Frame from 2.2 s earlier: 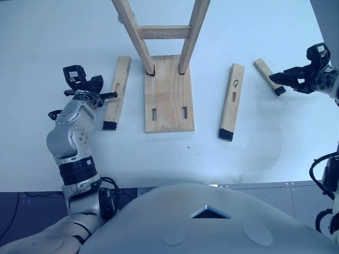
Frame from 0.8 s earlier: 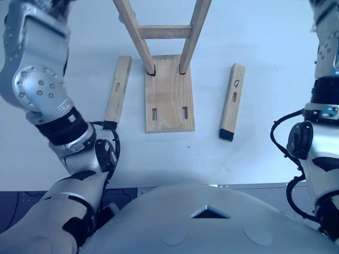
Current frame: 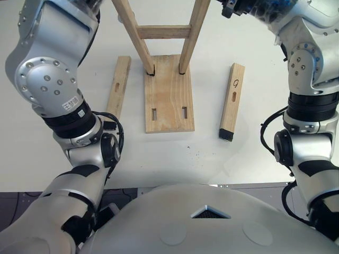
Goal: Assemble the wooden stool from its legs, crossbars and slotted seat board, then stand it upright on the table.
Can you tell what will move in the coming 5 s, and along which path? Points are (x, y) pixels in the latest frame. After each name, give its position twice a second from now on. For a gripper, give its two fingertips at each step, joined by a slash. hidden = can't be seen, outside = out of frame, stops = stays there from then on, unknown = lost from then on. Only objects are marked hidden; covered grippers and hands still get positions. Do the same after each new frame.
short wooden crossbar: hidden hidden hidden (94, 73) (101, 73) (101, 75) (101, 77) (134, 94) (140, 98) hidden hidden
plain wooden leg with black tip: (117, 93) (117, 93) (117, 93) (117, 93) (115, 92) (115, 92) (117, 93) (119, 94) (118, 95) (129, 67) (144, 32)
left gripper: outside outside outside (88, 59)/(84, 63) (99, 61)/(92, 64) (106, 71)/(95, 75) (123, 100)/(106, 98) (124, 112)/(112, 110) (121, 110)/(111, 110) outside outside

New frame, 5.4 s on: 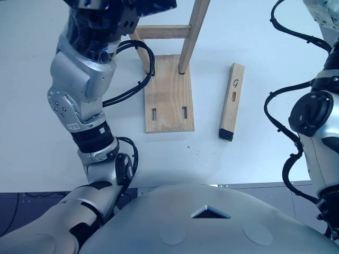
plain wooden leg with black tip: (156, 4) (171, 7) (200, 14) (225, 25) (237, 37) (228, 47) (219, 50) (218, 50) (221, 49) (228, 45) (232, 42)
left gripper: outside outside (213, 0)/(209, 0) (225, 0)/(219, 6) (238, 13)/(230, 27) (227, 30)/(220, 46) (217, 35)/(211, 52) (216, 35)/(210, 52) (213, 31)/(212, 48) (208, 20)/(217, 38) (187, 10)/(204, 26)

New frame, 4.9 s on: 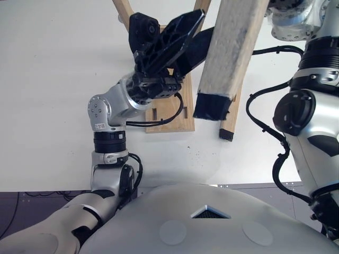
short wooden crossbar: hidden hidden (170, 42) (170, 61) (172, 79) (180, 90) (180, 91) (180, 91) (173, 86) (158, 73) (166, 69)
plain wooden leg with black tip: (233, 42) (226, 41) (221, 46) (218, 61) (218, 74) (227, 79) (227, 80) (227, 80) (218, 76) (197, 67) (205, 61)
slotted seat board with two fitted legs: (167, 74) (167, 74) (167, 74) (167, 74) (168, 74) (169, 74) (169, 74) (170, 74) (168, 70) (164, 57) (167, 55)
left gripper: (204, 12)/(221, 30) (121, 4)/(133, 11) (75, 0)/(84, 0) (83, 0)/(92, 0) (90, 4)/(98, 6) (92, 23)/(97, 34) (90, 31)/(96, 41) (88, 40)/(94, 49) (85, 38)/(92, 48) (83, 23)/(90, 34) (88, 16)/(95, 27)
right gripper: outside outside (217, 35)/(219, 16) (209, 60)/(212, 41) (206, 83)/(208, 63) (218, 93)/(214, 72) (217, 94)/(214, 73) (217, 95)/(214, 75) (208, 91)/(206, 71) (186, 80)/(188, 59) (210, 76)/(212, 44)

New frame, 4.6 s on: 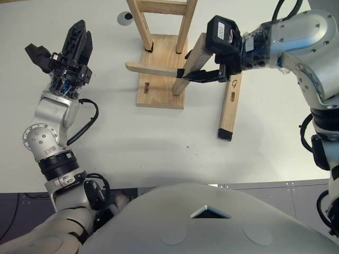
short wooden crossbar: (155, 70) (168, 69) stops
plain wooden leg with black tip: (193, 65) (208, 60) (211, 59) stops
wooden leg marked 9: (232, 102) (232, 102) (232, 102) (233, 102) (235, 103) (244, 103) (251, 93) (248, 72) (240, 43) (231, 13) (175, 24)
slotted seat board with two fitted legs: (163, 55) (168, 55) stops
left gripper: (83, 20)/(89, 31) (89, 14)/(96, 25) (75, 33)/(72, 42) (71, 46)/(63, 55) (77, 53)/(70, 62) (79, 54)/(71, 63) (70, 49)/(62, 59) outside outside outside outside
right gripper: (182, 78)/(185, 57) (218, 76)/(218, 41) (233, 89)/(251, 68) (233, 101)/(257, 90) (227, 112)/(247, 100) (235, 113)/(252, 101) (245, 105)/(261, 95) (241, 78)/(253, 72) (226, 39)/(235, 36) (212, 0)/(217, 0) (213, 26)/(215, 16)

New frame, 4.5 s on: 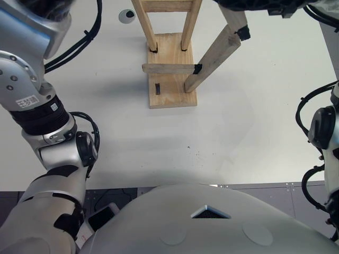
short wooden crossbar: (171, 69) (171, 69) (171, 69) (171, 71) (172, 73) (172, 73) (172, 72) (172, 71) (165, 71) (159, 68) (146, 60)
plain wooden leg with black tip: (211, 59) (212, 58) (213, 57) (212, 58) (211, 61) (211, 64) (210, 65) (208, 68) (200, 72) (187, 76) (156, 80)
wooden leg marked 9: (231, 13) (175, 24) (119, 35) (112, 47) (118, 54) (126, 56) (134, 58) (135, 53) (130, 48) (128, 43) (131, 34)
slotted seat board with two fitted legs: (169, 55) (169, 55) (170, 55) (170, 56) (171, 57) (171, 58) (174, 58) (179, 57) (180, 58) (187, 60) (195, 67)
left gripper: outside outside (87, 0)/(75, 2) (98, 18)/(90, 15) (112, 38)/(107, 26) (128, 54)/(123, 33) (143, 61)/(137, 38) (155, 54)/(144, 31) (88, 13)/(68, 7) (122, 66)/(111, 63) (133, 95)/(125, 90)
right gripper: (212, 0)/(217, 0) (213, 26)/(215, 16) (215, 52)/(212, 32) (213, 59)/(210, 38) (212, 63)/(209, 42) (212, 67)/(210, 45) (207, 70)/(205, 47) (196, 76)/(195, 51) outside (177, 87)/(179, 76) (178, 93)/(180, 83)

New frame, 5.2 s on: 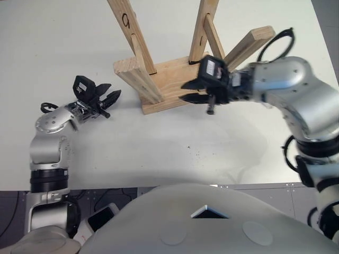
short wooden crossbar: (139, 55) (140, 55) (139, 52) (136, 54) hidden hidden hidden hidden hidden hidden (133, 3)
plain wooden leg with black tip: (139, 81) (144, 83) (135, 79) (124, 61) (132, 36) (142, 31) (143, 31) (141, 31) hidden (147, 1) (147, 5)
wooden leg marked 9: (132, 29) (132, 30) (134, 30) (137, 38) (147, 54) (154, 58) (154, 60) (152, 59) hidden (127, 21) (123, 22)
slotted seat board with two fitted legs: (197, 70) (199, 70) (194, 72) (194, 81) (185, 77) (184, 77) (184, 77) (182, 75) (169, 37) (195, 24) (191, 29)
left gripper: (121, 91)/(111, 85) (150, 101)/(139, 85) (157, 107)/(146, 92) (154, 110)/(145, 99) (142, 65)/(138, 72) (81, 23)/(77, 34) (128, 104)/(122, 88) (139, 94)/(131, 80) (111, 37)/(109, 45) outside outside
right gripper: (179, 97)/(181, 87) (219, 84)/(225, 70) (207, 92)/(213, 80) (210, 100)/(212, 91) (196, 84)/(200, 86) (229, 42)/(225, 54) (220, 112)/(225, 98) (203, 110)/(211, 97) (219, 60)/(221, 63) outside outside

